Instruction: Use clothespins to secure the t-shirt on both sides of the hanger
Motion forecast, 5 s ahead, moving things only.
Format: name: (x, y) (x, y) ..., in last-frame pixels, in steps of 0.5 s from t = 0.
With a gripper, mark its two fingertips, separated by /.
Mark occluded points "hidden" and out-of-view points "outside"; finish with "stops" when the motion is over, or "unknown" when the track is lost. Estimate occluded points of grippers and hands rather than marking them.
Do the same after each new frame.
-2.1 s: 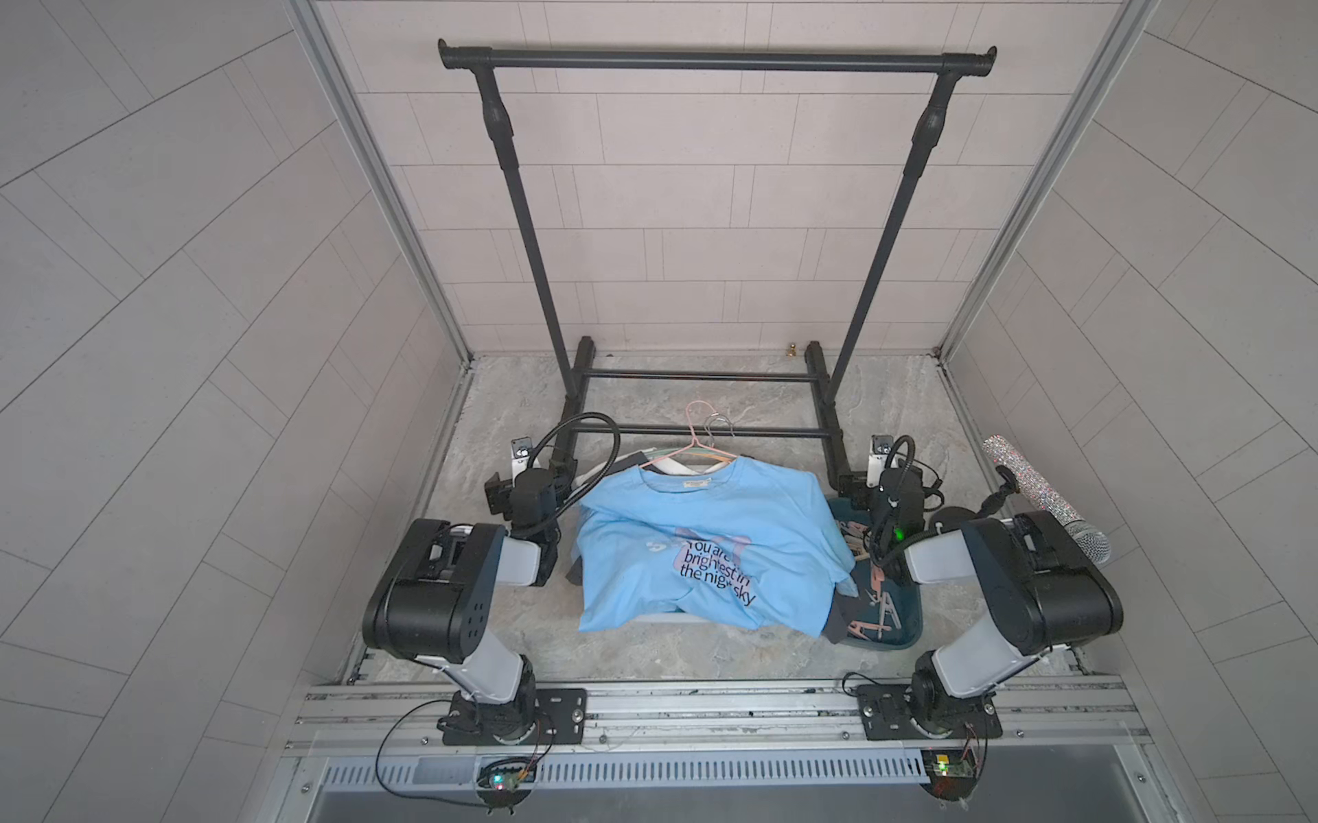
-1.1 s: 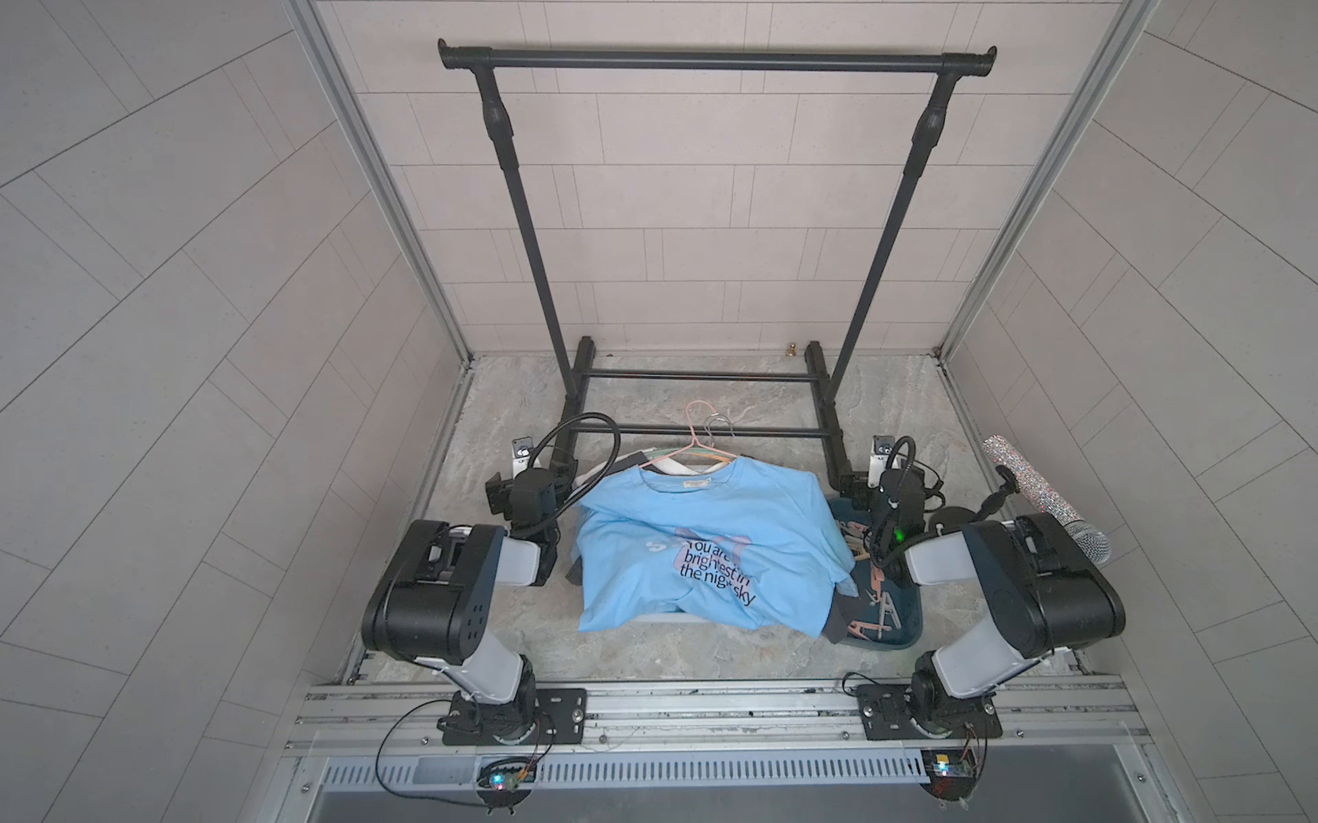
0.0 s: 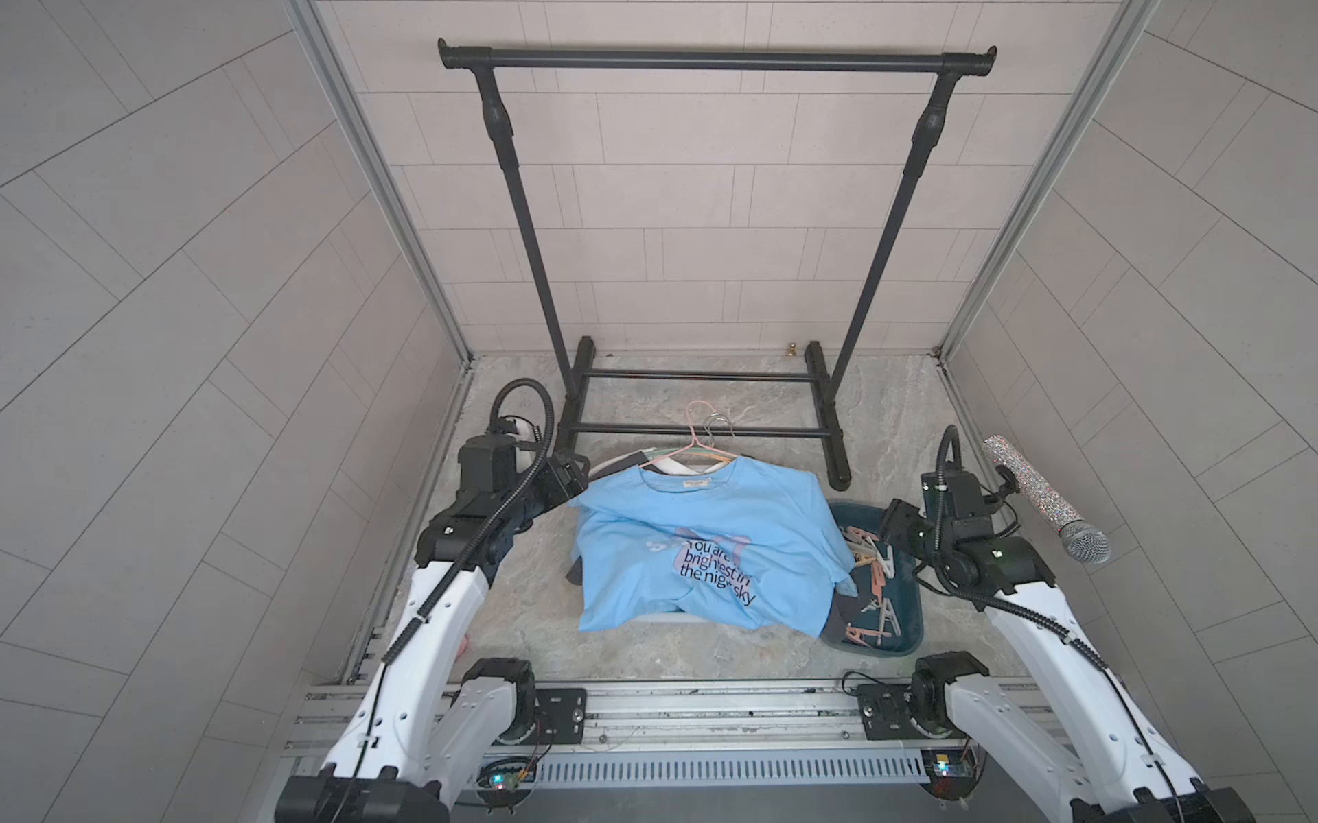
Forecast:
pink clothespin: (877, 582) (877, 582) (877, 582) (877, 582) hidden (861, 486) (788, 469) (726, 484) (699, 497) (700, 496) (705, 467)
left gripper: (587, 463)/(587, 479) (587, 469)/(587, 486) (592, 469)/(590, 488) (597, 471)/(594, 490) (609, 471)/(603, 491) (659, 464)/(651, 481) (695, 454)/(688, 470) (711, 472)/(696, 494) (710, 482)/(695, 505) (709, 484)/(697, 501) (701, 457)/(695, 472)
right gripper: (881, 531)/(892, 508) (870, 569)/(881, 553) (865, 586)/(881, 576) (866, 584)/(879, 575) (878, 565)/(889, 555) (863, 513)/(874, 504) (787, 481)/(799, 473) (725, 493)/(735, 482) (694, 504)/(705, 492) (696, 505)/(711, 490) (733, 498)/(766, 469)

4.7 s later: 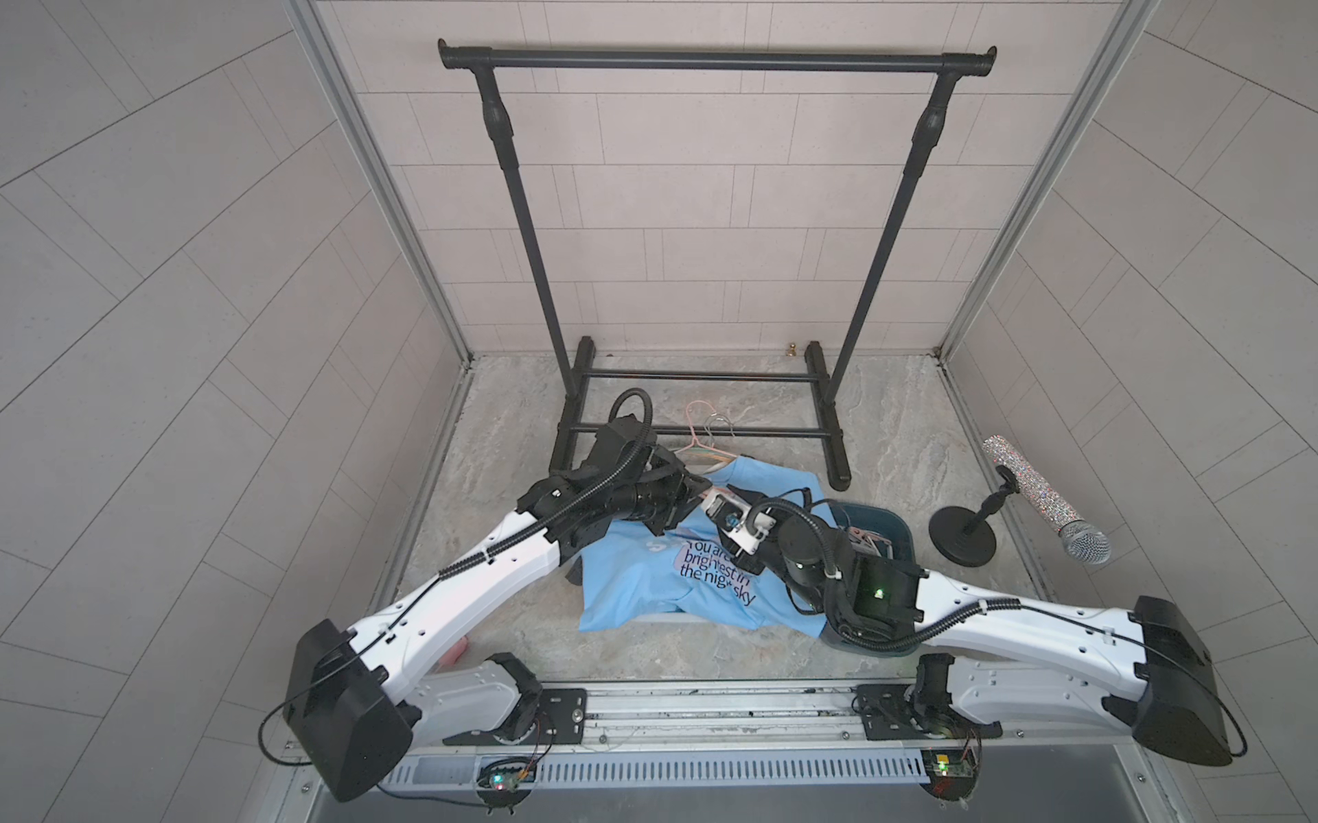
pink clothespin: (706, 494) (704, 444) (708, 433) (713, 425) (723, 428) (725, 430) (748, 442) (776, 458) (788, 466) (776, 465) (767, 469)
left gripper: (711, 484)/(702, 496) (692, 434)/(688, 451) (694, 424)/(689, 444) (698, 416)/(692, 438) (707, 417)/(701, 438) (707, 414)/(707, 446) (702, 420)/(700, 448) (697, 427)/(690, 447) (694, 430)/(683, 443) (694, 426)/(682, 434) (700, 422)/(686, 432)
right gripper: (704, 506)/(723, 488) (758, 492)/(803, 453) (725, 478)/(764, 431) (700, 462)/(734, 411) (707, 447)/(727, 409) (713, 439)/(725, 418) (741, 450)/(748, 433) (773, 464)/(777, 449) (788, 473)/(790, 458) (776, 471)/(776, 457) (770, 473)/(769, 457)

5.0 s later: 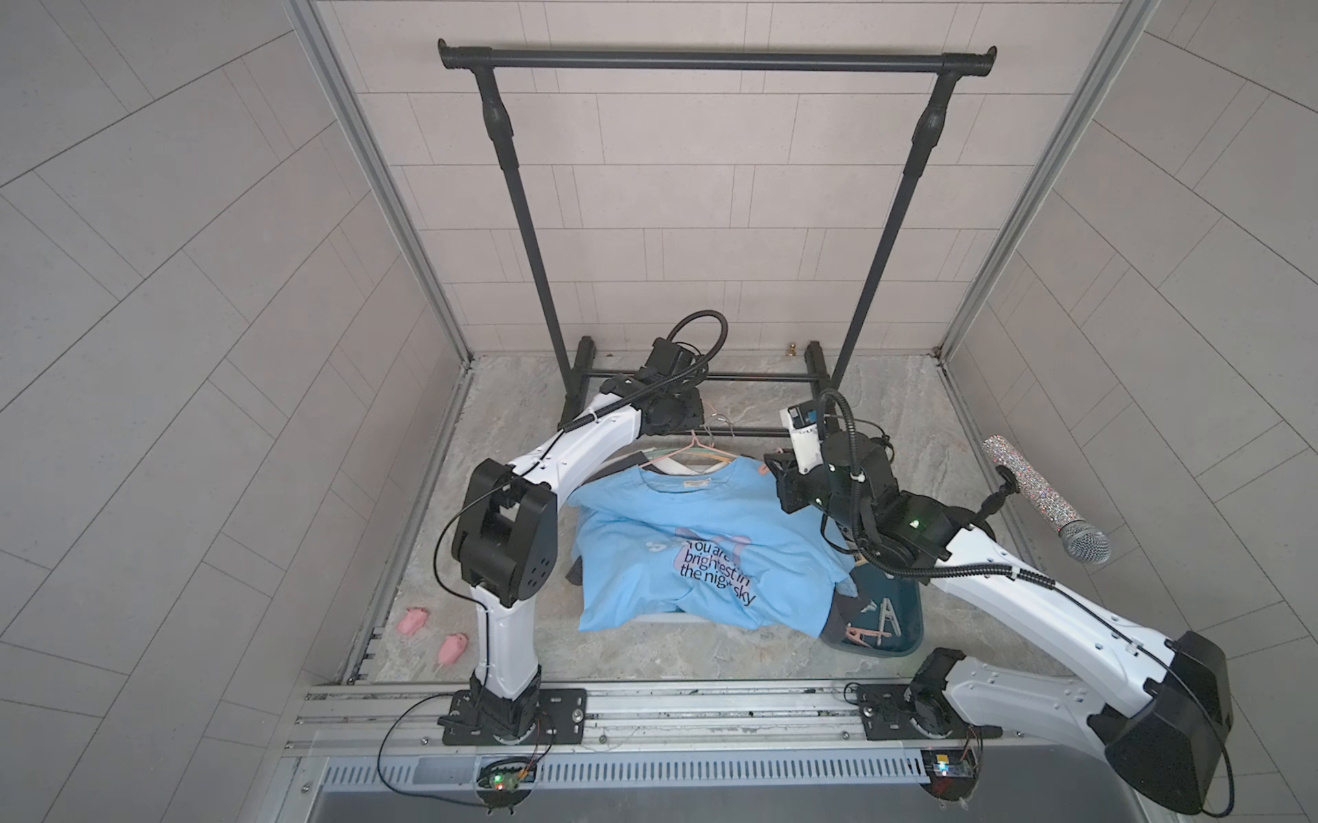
pink wire hanger: (696, 453) (696, 453) (692, 442) (687, 444) (663, 434) (667, 424) (672, 418) (673, 416) (673, 416) (673, 418) (674, 427)
pink clothespin: (766, 469) (764, 469) (771, 458) (767, 464) (770, 463) (763, 450) (755, 439) stops
left gripper: (700, 422)/(686, 432) (702, 428)/(690, 438) (699, 419)/(688, 427) (691, 423)/(681, 431) (665, 413)/(655, 421) (669, 403)/(661, 412) (673, 395)/(667, 405) (673, 393)/(667, 403) (673, 393)/(667, 403) (675, 396)/(669, 406) (678, 404)/(667, 414)
right gripper: (770, 473)/(768, 457) (768, 473)/(766, 459) (772, 462)/(773, 448) (765, 464)/(769, 452) (766, 463)/(772, 451) (758, 453)/(766, 442) (751, 443)/(759, 432) (749, 433)/(758, 423) (746, 431)/(759, 421) (767, 438)/(769, 425) (795, 467)/(795, 453)

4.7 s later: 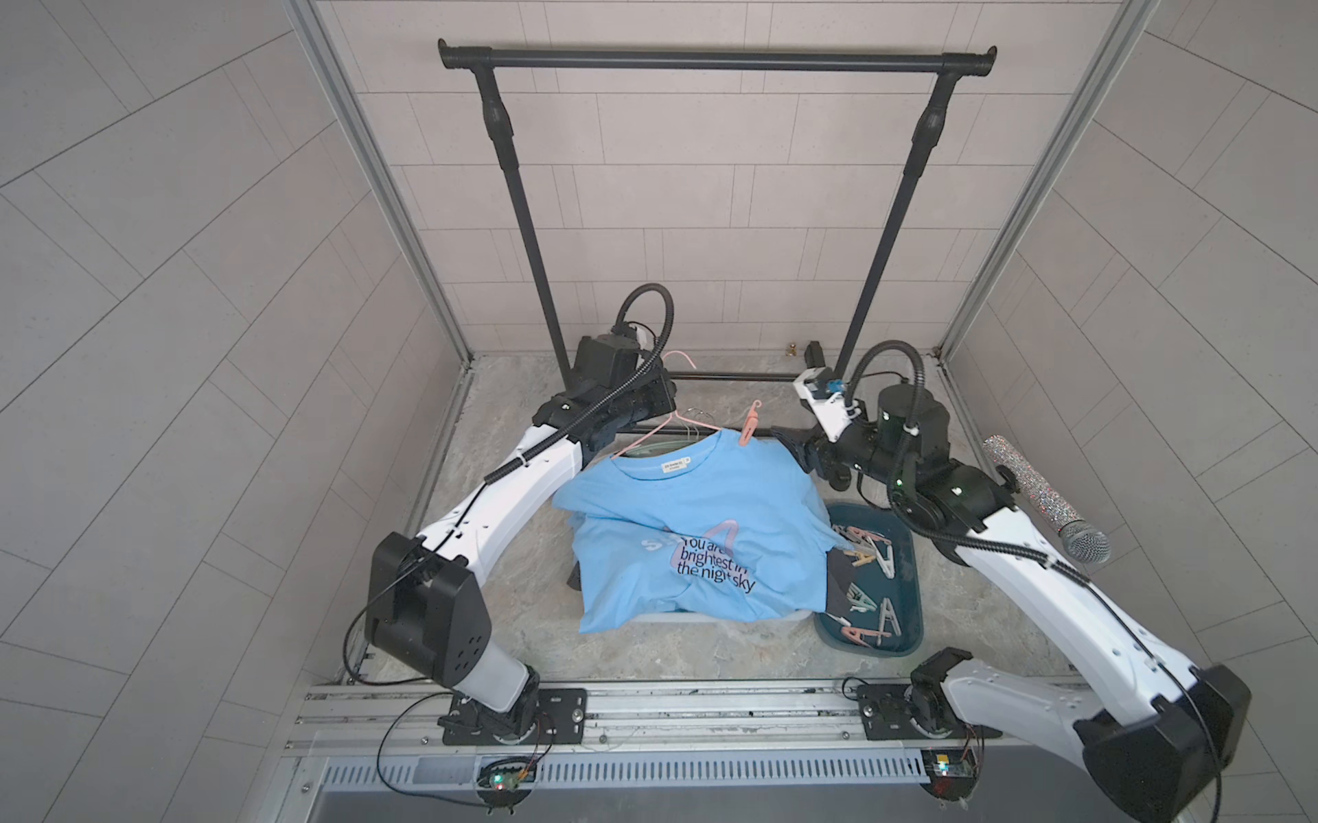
pink wire hanger: (673, 420) (674, 430) (675, 440) stops
white clothespin: (869, 549) hidden hidden hidden hidden hidden hidden hidden hidden (855, 531) (776, 482)
left gripper: (675, 397)/(669, 407) (679, 407)/(666, 417) (682, 418)/(663, 426) (677, 419)/(657, 432) (654, 431)/(648, 454) (648, 452)/(642, 477) (645, 457)/(639, 481) (646, 458)/(640, 483) (645, 459)/(638, 484) (643, 457)/(640, 481) (648, 446)/(659, 466)
right gripper: (778, 440)/(774, 426) (804, 480)/(806, 466) (829, 519)/(838, 507) (842, 541)/(857, 529) (848, 548)/(865, 540) (854, 556)/(870, 548) (857, 556)/(871, 547) (855, 552)/(868, 546) (862, 550)/(872, 542) (854, 539)/(861, 528) (779, 490)/(783, 474)

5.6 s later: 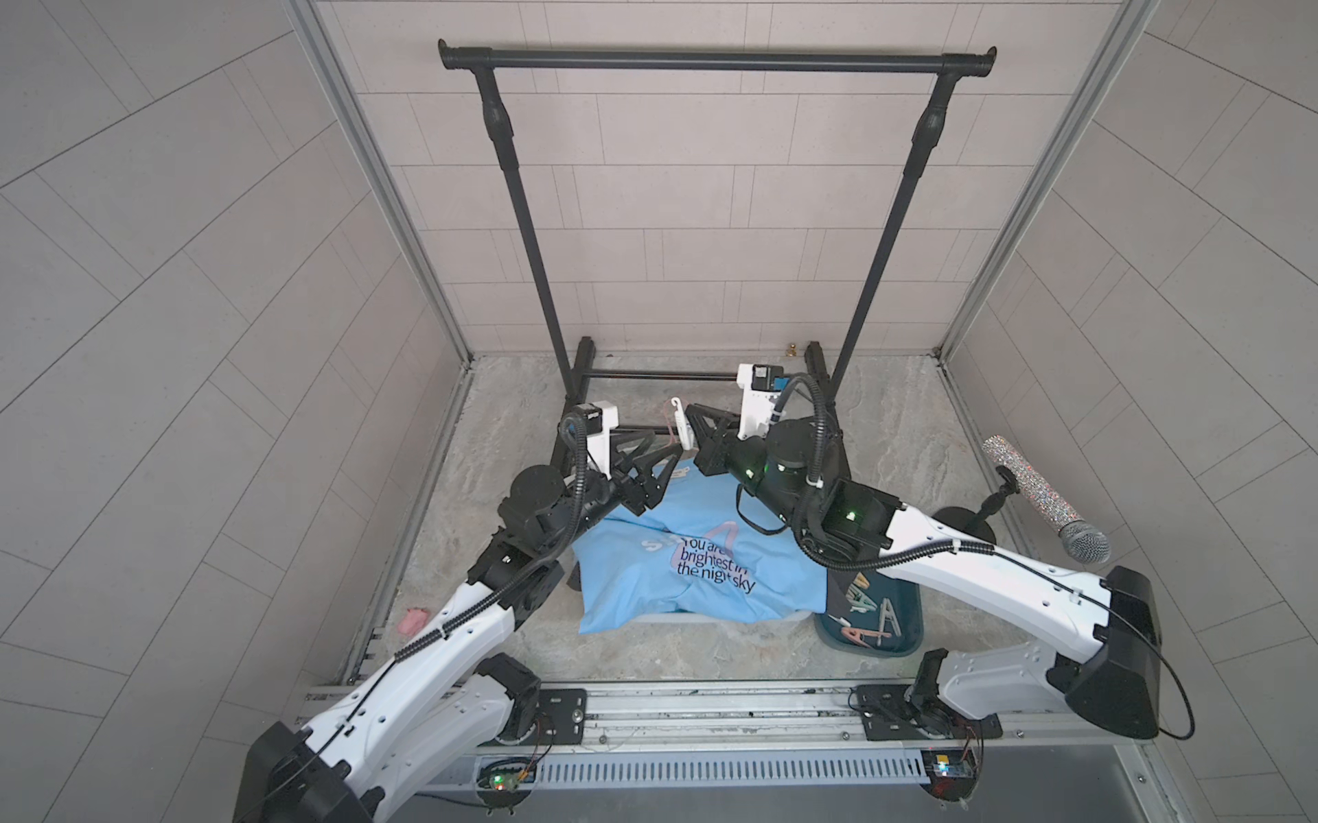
white clothespin: (682, 424) (669, 425) (659, 427) (654, 430) (653, 432) (663, 420) (677, 405) (663, 418) (603, 472) (591, 476) (592, 478)
left gripper: (653, 434)/(682, 449) (655, 437)/(678, 447) (655, 439)/(672, 446) (650, 442)/(663, 446) (647, 444)/(659, 448) (627, 432)/(651, 440) (601, 415)/(639, 429) (550, 385)/(592, 398) (529, 389)/(536, 412) stops
right gripper: (690, 430)/(688, 409) (678, 433)/(676, 413) (674, 437)/(683, 417) (682, 443)/(716, 419) (659, 456)/(685, 428) (661, 440)/(680, 416) (671, 414)/(686, 396) (655, 423)/(668, 409) (599, 484)/(606, 467) stops

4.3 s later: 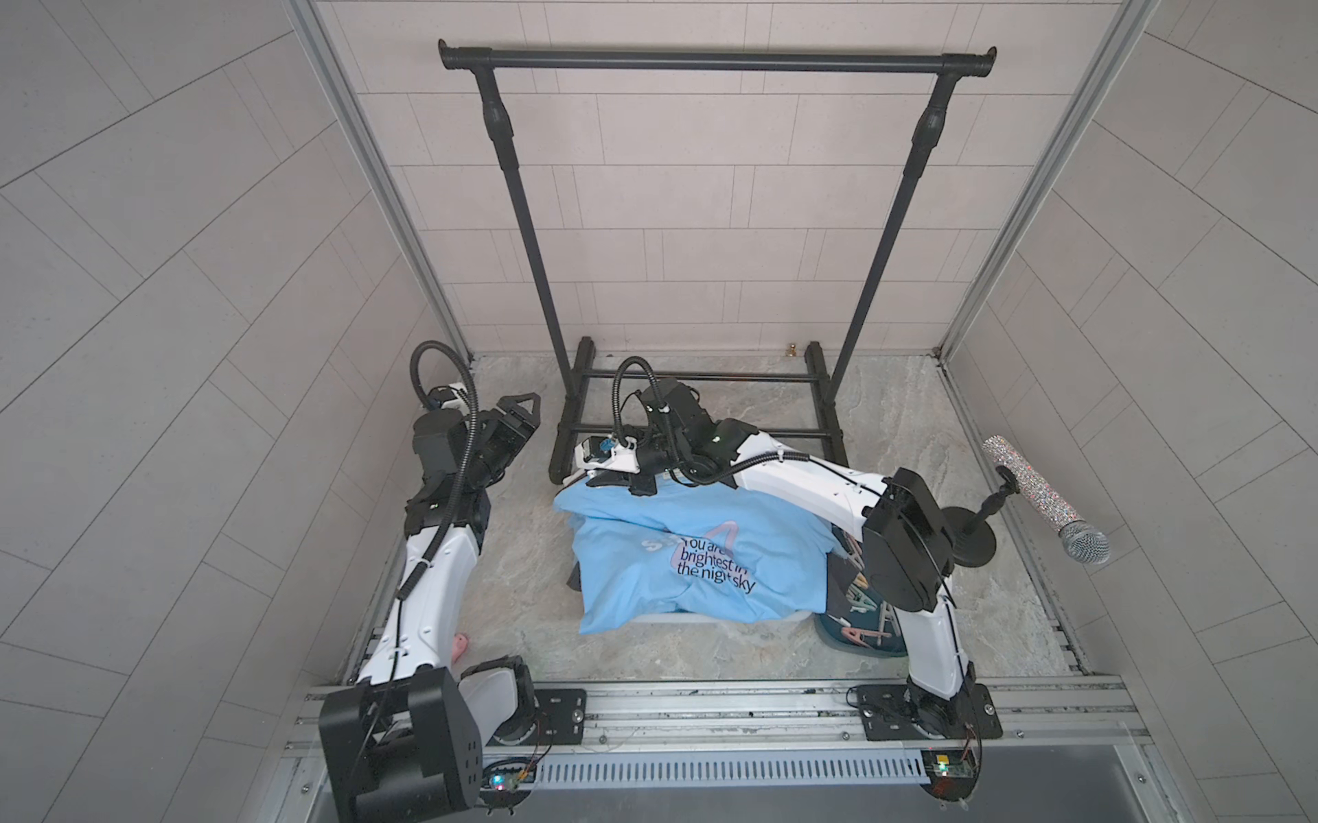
white clothespin: (591, 475) (592, 477) (592, 479) (593, 481) hidden hidden hidden hidden hidden (597, 411) (605, 419)
left gripper: (535, 395)/(540, 420) (537, 395)/(540, 420) (538, 395)/(541, 420) (540, 395)/(542, 420) (534, 404)/(538, 428) (529, 414)/(535, 437) (525, 420)/(533, 442) (523, 420)/(532, 442) (521, 418)/(530, 442) (528, 416)/(534, 446) (536, 431)/(548, 458)
right gripper: (587, 484)/(595, 469) (590, 485)/(597, 470) (594, 486)/(599, 472) (597, 488)/(601, 473) (590, 499)/(593, 484) (583, 511)/(584, 495) (577, 516)/(577, 500) (575, 515)/(575, 498) (575, 509)/(575, 495) (586, 439)/(594, 423) (596, 431)/(606, 412)

